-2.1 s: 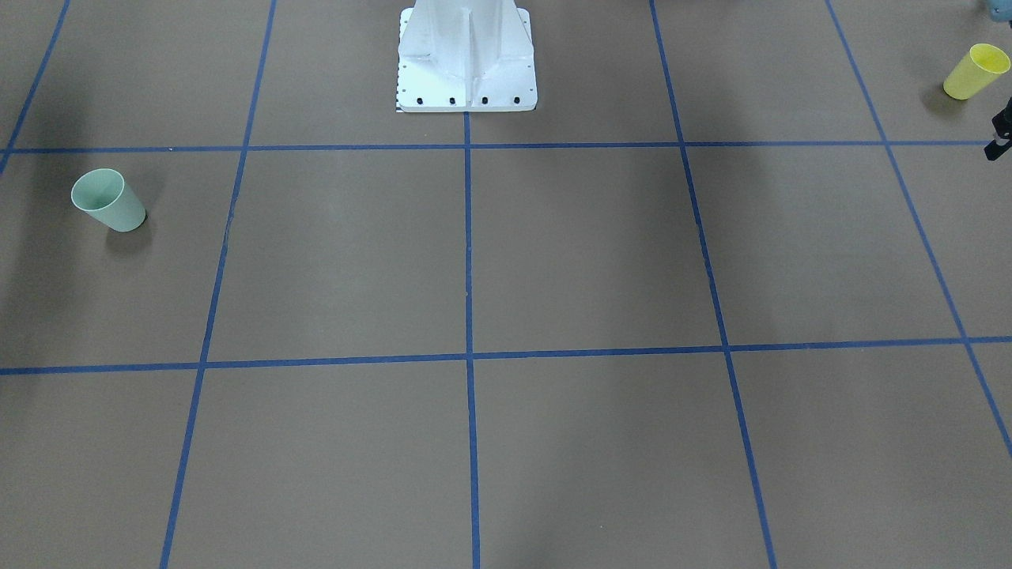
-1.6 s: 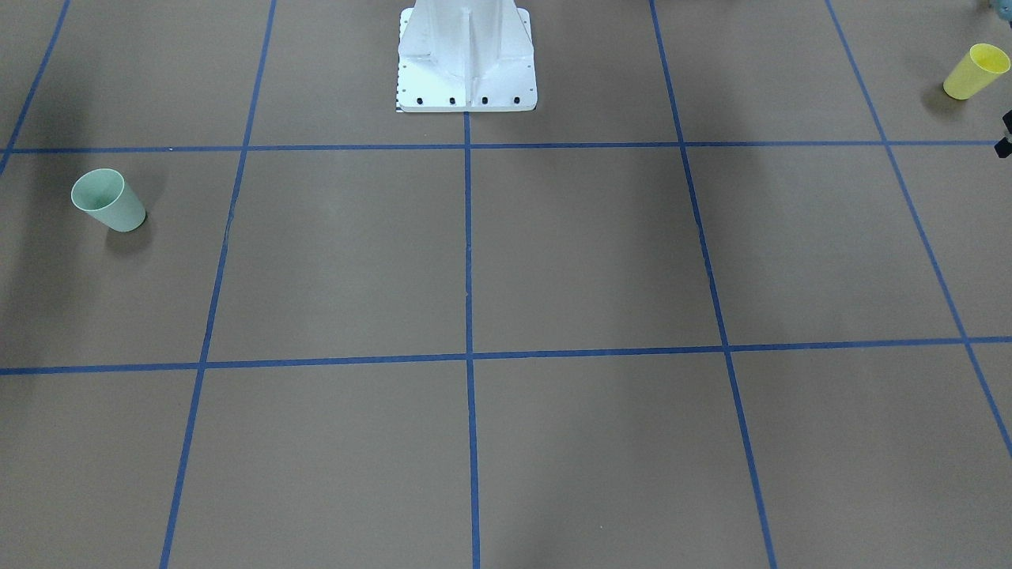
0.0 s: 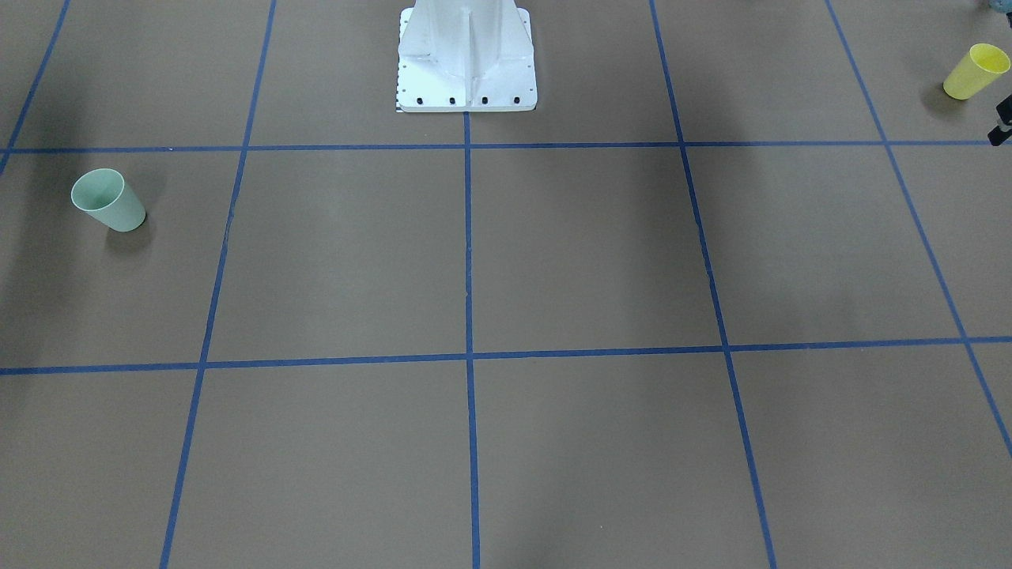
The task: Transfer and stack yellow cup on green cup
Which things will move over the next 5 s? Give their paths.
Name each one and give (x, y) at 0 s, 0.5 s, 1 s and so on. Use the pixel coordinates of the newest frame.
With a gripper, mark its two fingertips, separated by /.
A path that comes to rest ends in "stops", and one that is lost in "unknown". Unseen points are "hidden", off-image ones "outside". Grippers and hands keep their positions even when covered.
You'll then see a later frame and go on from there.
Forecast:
robot's left gripper: outside/(997, 142) outside/(993, 149) (1008, 143)/(963, 168) (994, 146)/(964, 189) (976, 119)/(971, 167) (976, 74)/(991, 118) (954, 70)/(979, 106) (945, 69)/(969, 103) (938, 58)/(962, 93) (947, 59)/(969, 94) (956, 59)/(978, 94)

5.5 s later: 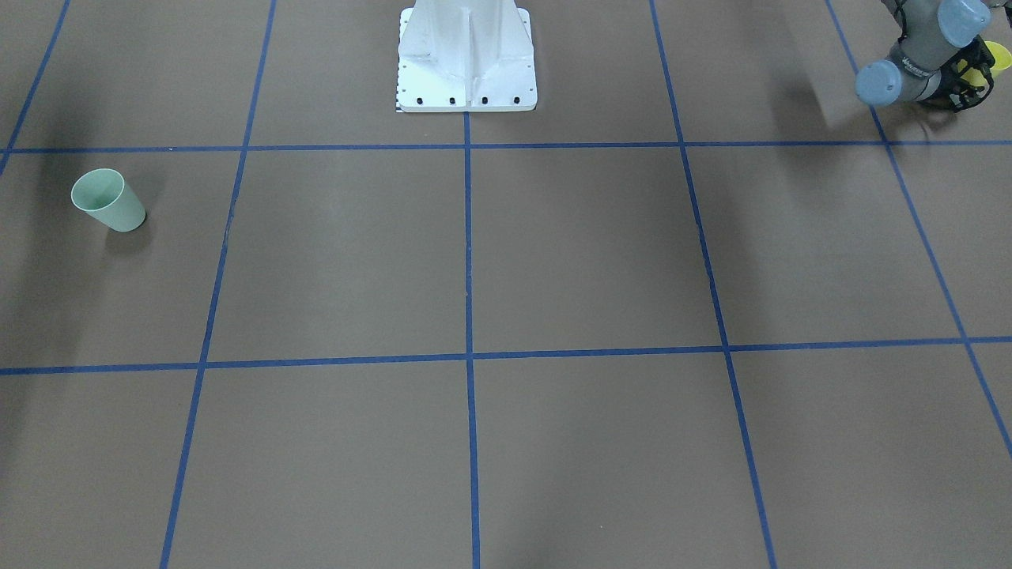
yellow cup: (982, 66) hidden hidden hidden hidden (969, 337) (821, 355) (660, 345) (574, 294) (487, 243) (451, 215)
robot's left gripper: (964, 64)/(979, 89) (992, 52)/(1003, 80) outside outside outside (1006, 289)/(984, 320) (832, 384)/(791, 394) (632, 357)/(586, 343) (524, 307)/(485, 283) (475, 261)/(453, 230) (460, 242)/(441, 210)
robot's right gripper: outside outside outside outside outside outside outside (10, 244)/outside (141, 258)/(78, 279) (293, 230)/(233, 246) (377, 201)/(319, 215)

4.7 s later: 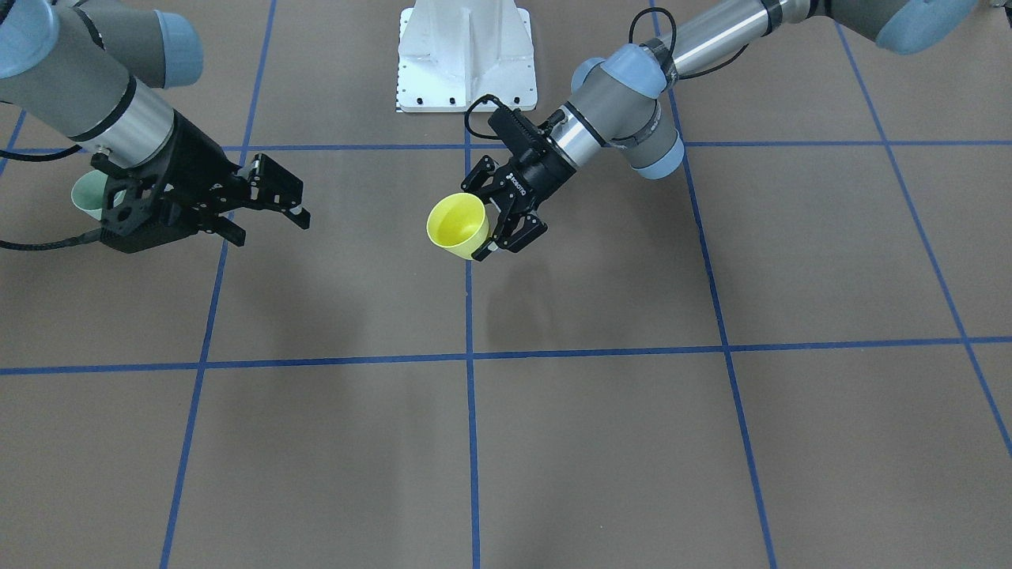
yellow cup: (459, 226) (447, 209) (437, 193) (431, 181) (426, 174) (424, 168) (419, 163) (367, 169) (299, 173) (205, 175) (110, 178)
robot's left gripper: (468, 253)/(448, 221) (459, 240)/(441, 208) (450, 227)/(433, 195) (440, 213)/(424, 180) (434, 207)/(418, 174) (433, 206)/(417, 173) (423, 199)/(407, 166) (427, 203)/(404, 159) (426, 199)/(402, 154) (443, 216)/(416, 171) (459, 231)/(428, 186)
robot's right gripper: (324, 219)/(265, 235) (394, 191)/(336, 205) (420, 175)/(364, 191) (426, 173)/(371, 189) (431, 168)/(376, 184) (425, 171)/(396, 179) (414, 175)/(409, 176) (374, 173)/(371, 174) (236, 198)/(234, 198) (112, 196)/(109, 195) (65, 183)/(63, 182)

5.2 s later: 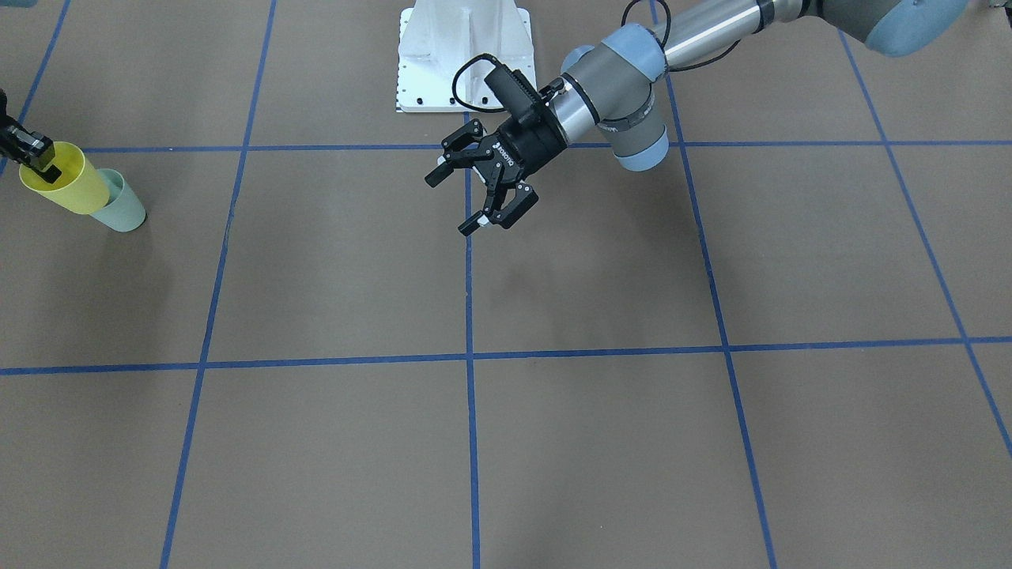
yellow cup: (66, 179) (68, 176) (69, 172) (71, 169) (75, 171) (79, 174) (83, 176) (90, 182) (98, 188) stops
robot's left gripper: (459, 232)/(428, 186) (459, 231)/(428, 186) (459, 231)/(428, 185) (459, 231)/(428, 185) (459, 230)/(427, 184) (459, 230)/(427, 184) (458, 230)/(427, 184) (476, 246)/(440, 203) (592, 331)/(540, 296) (797, 398)/(730, 378) outside/(939, 381)
robot's right gripper: (55, 178)/(52, 177) (54, 173)/(52, 172) (58, 170)/(55, 169) (60, 168)/(58, 167) (62, 166)/(59, 165) (64, 169)/(62, 168) (69, 170)/(63, 168) (87, 177)/(39, 159) (89, 190)/(38, 172) (81, 208)/(31, 190) (75, 232)/(22, 215)

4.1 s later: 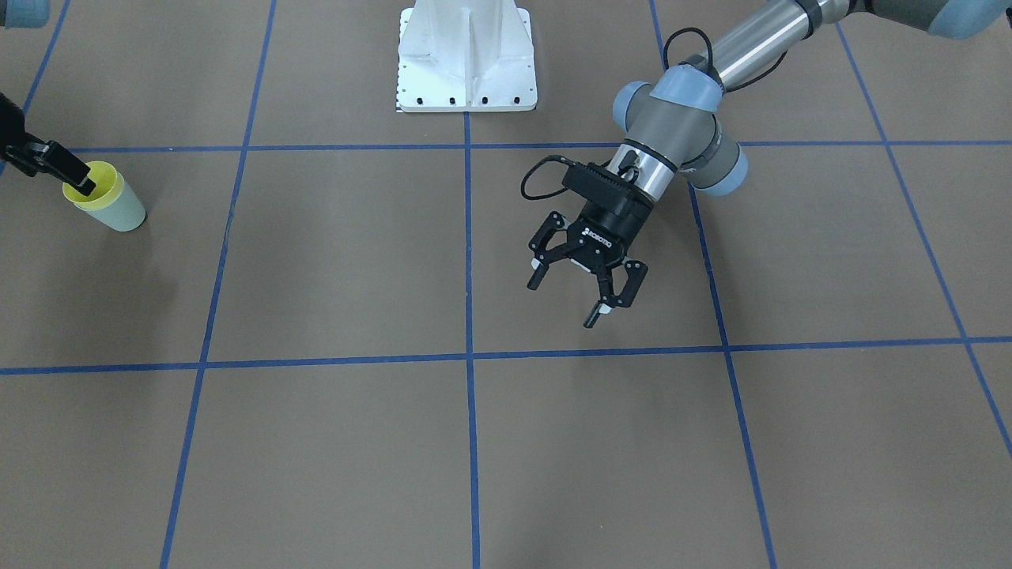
robot's left gripper: (622, 346)/(567, 315) (839, 402)/(769, 386) outside/(977, 371) outside outside outside outside outside outside outside outside
robot's right gripper: (89, 192)/(37, 175) (81, 213)/(30, 195) (69, 237)/(15, 221) outside outside outside outside outside outside outside outside

